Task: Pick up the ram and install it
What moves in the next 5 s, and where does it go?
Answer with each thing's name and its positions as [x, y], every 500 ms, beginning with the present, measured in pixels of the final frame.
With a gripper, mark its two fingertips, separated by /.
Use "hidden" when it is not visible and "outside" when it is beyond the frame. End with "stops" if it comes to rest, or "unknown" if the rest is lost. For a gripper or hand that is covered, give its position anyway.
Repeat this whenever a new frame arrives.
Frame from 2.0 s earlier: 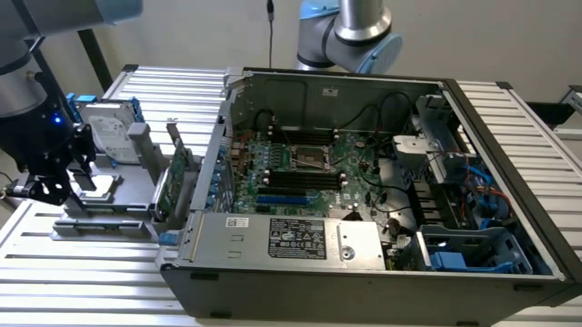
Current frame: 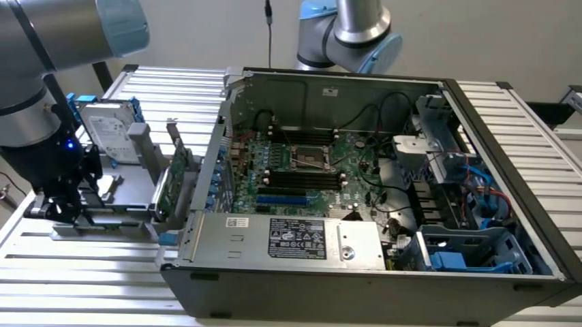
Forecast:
gripper: [96, 207]/[86, 224] [97, 210]/[87, 227] [97, 211]/[87, 229] [98, 213]/[89, 230] [100, 215]/[91, 232] [102, 216]/[93, 233] stops

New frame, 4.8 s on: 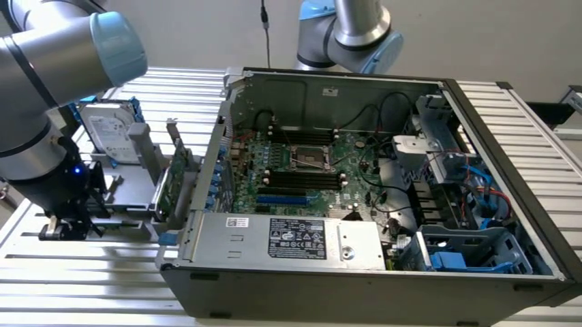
gripper: [102, 220]/[94, 237] [102, 221]/[96, 235] [102, 222]/[98, 231] [102, 222]/[98, 231] [101, 224]/[99, 229] [100, 226]/[100, 228] stops

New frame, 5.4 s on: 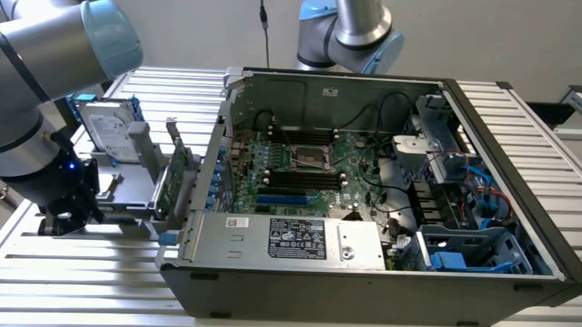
green RAM stick: [94, 219] [89, 213] [85, 208] [80, 202] [74, 193] [68, 183] [65, 173] [70, 162] [78, 151] [87, 140] [98, 133]
gripper: [96, 221]/[95, 223] [91, 215]/[90, 217] [86, 208]/[85, 210] [81, 202]/[80, 204] [75, 192]/[74, 194] [71, 182]/[69, 184] [70, 171]/[68, 173] [74, 159]/[73, 161] [81, 147]/[80, 149] [90, 134]/[88, 136] [104, 127]/[103, 129]

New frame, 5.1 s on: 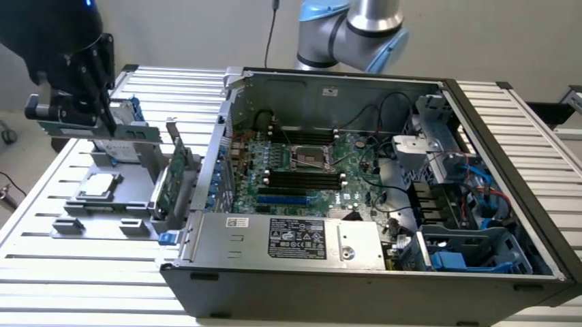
green RAM stick: [100, 132] [119, 129] [139, 128] [159, 127] [178, 127] [198, 126] [218, 127] [234, 127] [248, 128] [259, 125] [265, 119]
gripper: [108, 126]/[107, 128] [127, 124]/[126, 126] [147, 123]/[146, 125] [167, 122]/[166, 125] [186, 122]/[186, 124] [205, 122]/[205, 124] [224, 122]/[223, 125] [242, 124]/[242, 126] [258, 125]/[258, 128] [264, 123]/[264, 126] [269, 118]/[269, 120]

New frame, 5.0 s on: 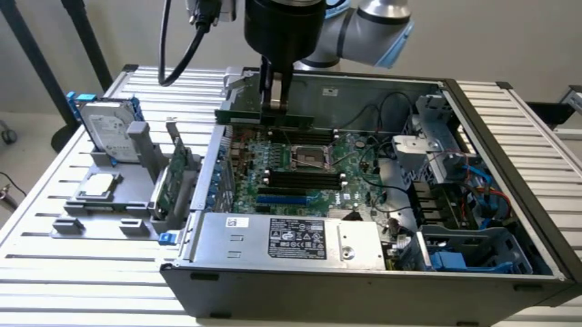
green RAM stick: [265, 119] [276, 116] [287, 115] [296, 116] [306, 116] [308, 119] [309, 121] stops
gripper: [269, 118]/[269, 120] [279, 114]/[279, 116] [292, 113]/[292, 115] [306, 114]/[306, 115] [309, 116]/[309, 117] [312, 118]/[312, 120] [313, 120]/[313, 122] stops

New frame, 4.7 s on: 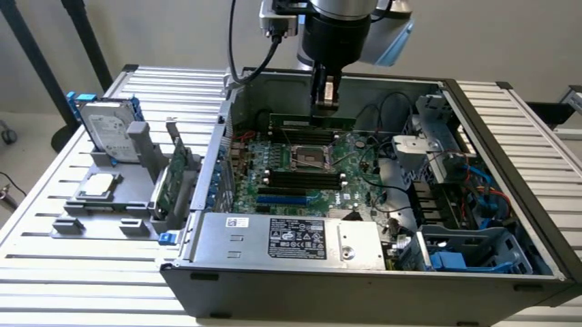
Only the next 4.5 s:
green RAM stick: [312, 123] [312, 123] [313, 125] [312, 129] [311, 134] [310, 139] [310, 141] [310, 143] stops
gripper: [316, 122]/[316, 124] [316, 122]/[316, 124] [316, 123]/[316, 125] [315, 127]/[315, 129] [314, 133]/[314, 135] [313, 138]/[313, 140] [313, 141]/[313, 143] [313, 143]/[313, 145] [312, 145]/[312, 146] [312, 148]/[312, 150]

